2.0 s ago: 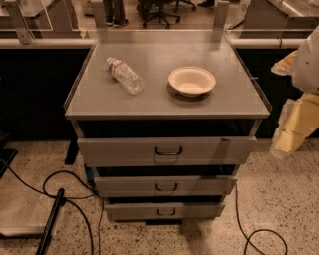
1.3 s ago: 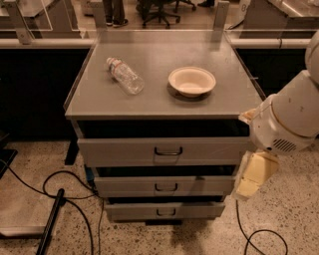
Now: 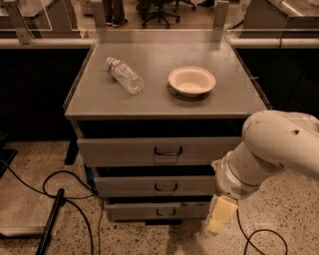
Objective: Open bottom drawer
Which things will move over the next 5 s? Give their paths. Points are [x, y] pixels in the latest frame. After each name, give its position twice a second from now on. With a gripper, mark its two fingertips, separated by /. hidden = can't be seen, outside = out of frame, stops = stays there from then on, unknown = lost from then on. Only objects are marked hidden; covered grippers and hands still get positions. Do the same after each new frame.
white gripper with yellow fingers: [210, 234]/[212, 164] [204, 244]/[206, 179] [198, 253]/[200, 194] [192, 253]/[195, 198] [190, 253]/[192, 200] [187, 252]/[189, 199] [188, 250]/[190, 198] [185, 253]/[190, 204] [182, 253]/[189, 207] [180, 253]/[188, 207] [179, 249]/[188, 205]

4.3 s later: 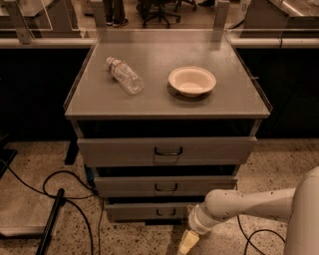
grey drawer with black handle: [164, 195] [164, 195] [164, 195] [164, 195] [164, 195] [164, 195] [164, 195] [164, 196] [164, 200] [164, 203] [164, 205]
white gripper with yellow fingers: [180, 253]/[188, 208] [180, 250]/[188, 206] [179, 246]/[188, 204] [178, 244]/[188, 204] [178, 242]/[189, 202] [178, 239]/[188, 201] [176, 237]/[186, 201] [177, 238]/[185, 203] [181, 246]/[189, 208] [182, 251]/[192, 211] [179, 248]/[189, 208]

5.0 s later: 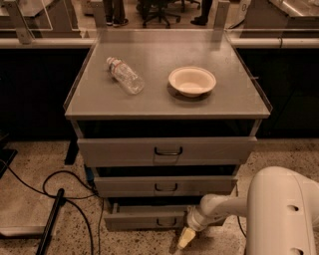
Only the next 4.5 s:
grey drawer with black handle: [164, 205] [164, 205] [164, 205] [164, 206] [165, 214] [165, 220] [165, 220] [165, 223] [165, 230] [166, 237]
white gripper with yellow fingers: [179, 248]/[189, 208] [177, 243]/[184, 204] [175, 245]/[181, 206] [178, 251]/[183, 211] [183, 253]/[187, 219] [186, 253]/[190, 225] [185, 253]/[188, 226] [186, 253]/[190, 230] [189, 253]/[191, 238] [196, 253]/[198, 247]

